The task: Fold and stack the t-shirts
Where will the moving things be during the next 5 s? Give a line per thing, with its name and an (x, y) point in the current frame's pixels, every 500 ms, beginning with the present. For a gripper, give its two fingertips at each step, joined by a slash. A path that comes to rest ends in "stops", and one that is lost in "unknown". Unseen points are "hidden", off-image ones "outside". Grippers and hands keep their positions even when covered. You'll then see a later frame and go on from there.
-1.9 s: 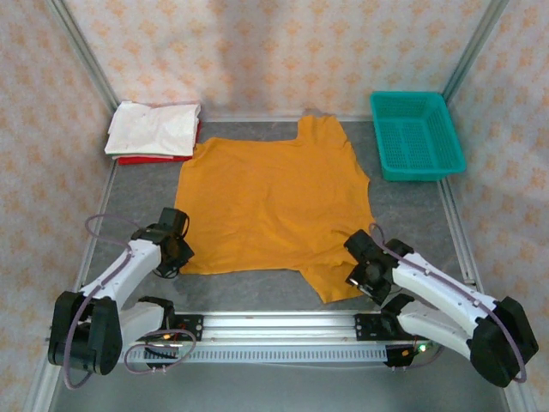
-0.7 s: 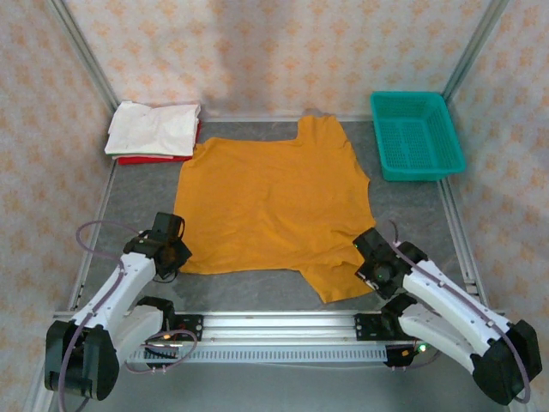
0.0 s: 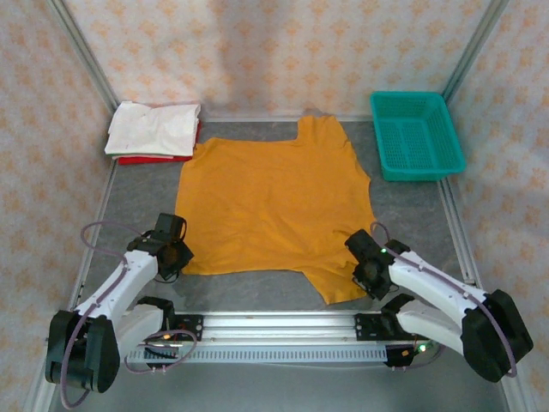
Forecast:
orange t-shirt: (279, 207) (279, 207) (278, 198) (278, 192) (278, 185) (278, 181) stops
robot's left gripper: (180, 262)/(180, 262) (178, 259)/(178, 259) (176, 246)/(176, 246) (175, 233)/(175, 233) (176, 218)/(176, 218) (175, 189)/(182, 186) (178, 202)/(185, 199) (190, 216)/(197, 213) (191, 217)/(198, 214) (187, 210)/(194, 207) (177, 191)/(184, 188)
robot's right gripper: (363, 284)/(369, 290) (368, 283)/(368, 283) (375, 248)/(375, 248) (372, 210)/(372, 210) (364, 195)/(364, 195) (351, 162)/(359, 168) (344, 181)/(353, 187) (334, 201)/(342, 207) (335, 203)/(335, 203) (332, 171)/(332, 171) (328, 156)/(337, 162)

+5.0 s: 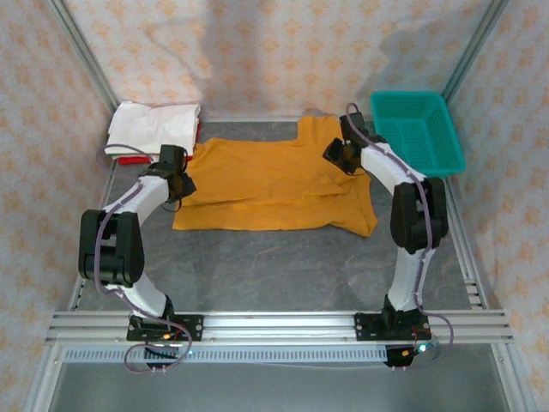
robot's left gripper: (177, 192)/(184, 188) (187, 203)/(195, 200) (189, 203)/(196, 200) (189, 203)/(196, 200) (189, 203)/(196, 200) (189, 204)/(196, 201) (189, 205)/(196, 202) (189, 205)/(196, 202) (194, 207)/(201, 205) (195, 186)/(195, 186) (180, 174)/(192, 170)
robot's right gripper: (328, 156)/(337, 163) (336, 181)/(345, 187) (336, 178)/(336, 178) (325, 156)/(333, 161) (334, 166)/(342, 172) (331, 173)/(336, 178) (329, 160)/(329, 160) (329, 166)/(333, 169) (330, 183)/(333, 186) stops

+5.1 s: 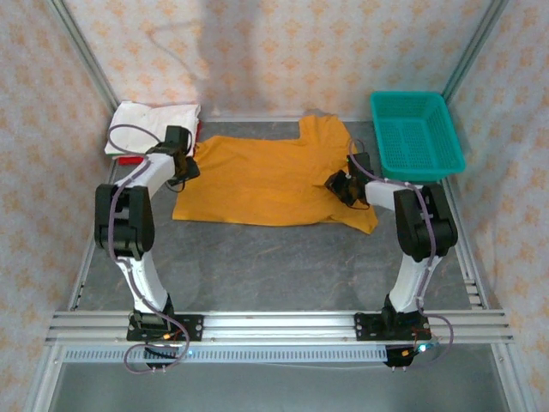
orange t-shirt: (278, 176) (279, 179) (280, 185) (281, 193) stops
robot's left gripper: (179, 177)/(191, 173) (191, 201)/(203, 196) (189, 223)/(199, 216) stops
robot's right gripper: (329, 185)/(335, 190) (334, 189)/(343, 196) (344, 215)/(353, 222) (342, 184)/(351, 191) (339, 182)/(343, 185) (339, 174)/(339, 174) (338, 176)/(348, 182) (333, 190)/(344, 194) (334, 187)/(334, 187) (327, 166)/(329, 166) (341, 190)/(349, 197)

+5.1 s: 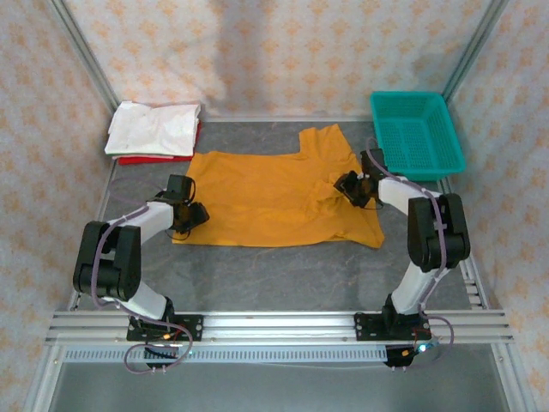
orange t-shirt: (281, 193) (281, 193) (281, 193) (281, 193) (281, 193) (281, 193) (281, 193) (281, 193) (281, 195) (281, 197) (289, 225)
robot's left gripper: (191, 224)/(203, 217) (191, 224)/(203, 217) (191, 223)/(203, 217) (218, 188)/(243, 189) (323, 173)/(340, 191) (326, 176)/(339, 191) (313, 167)/(319, 171) (289, 158)/(307, 166) (217, 190)/(237, 187) (203, 217)/(220, 211) (200, 243)/(219, 235)
robot's right gripper: (337, 188)/(345, 196) (336, 183)/(336, 183) (324, 164)/(327, 167) (346, 166)/(351, 173) (357, 185)/(362, 192) (356, 208)/(356, 208) (357, 209)/(357, 209) (356, 207)/(359, 210) (337, 182)/(343, 186) (336, 202)/(341, 205) (347, 225)/(355, 231)

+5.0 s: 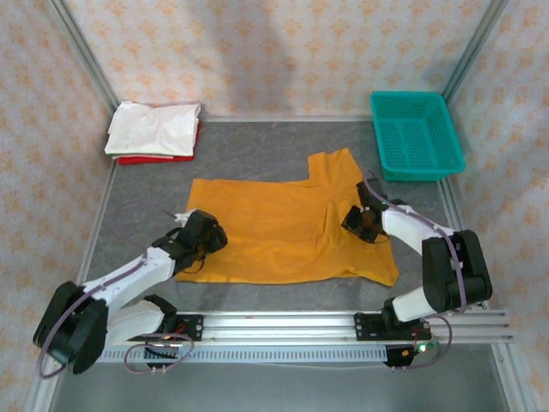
orange t-shirt: (289, 225) (289, 225) (289, 225) (289, 225) (289, 225) (289, 223) (287, 218) (285, 213) (284, 211) (283, 216) (283, 221)
robot's left gripper: (200, 244)/(219, 235) (178, 167)/(201, 156) (195, 181)/(213, 174) (194, 182)/(205, 179) (195, 177)/(195, 177) (193, 172)/(193, 172) (188, 153)/(188, 153) (185, 171)/(185, 171) (180, 177)/(180, 177) (172, 201)/(184, 197) (175, 209)/(190, 204)
robot's right gripper: (347, 226)/(355, 231) (338, 131)/(352, 139) (340, 141)/(354, 147) (340, 148)/(352, 153) (344, 150)/(347, 151) (342, 140)/(342, 140) (341, 120)/(341, 120) (347, 123)/(347, 123) (354, 139)/(354, 139) (361, 168)/(365, 170) (356, 184)/(365, 188)

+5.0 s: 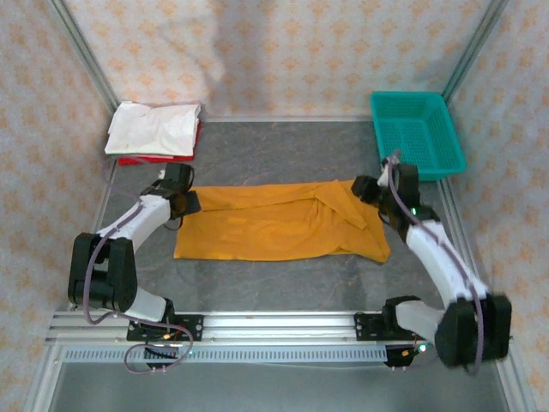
robot's left gripper: (176, 208)/(191, 204) (209, 195)/(225, 194) (210, 204)/(226, 204) (206, 203)/(222, 202) (202, 198)/(218, 197) (205, 191)/(222, 191) (220, 185)/(236, 187) (219, 192)/(235, 193) (219, 195)/(236, 197) (220, 192)/(235, 192) (205, 197)/(220, 193)
robot's right gripper: (356, 183)/(364, 187) (332, 177)/(344, 181) (334, 181)/(335, 181) (335, 181)/(335, 181) (328, 212)/(328, 212) (325, 223)/(341, 224) (356, 222)/(367, 233) (359, 222)/(359, 222) (363, 232)/(370, 240) (363, 191)/(367, 195) (357, 175)/(360, 177)

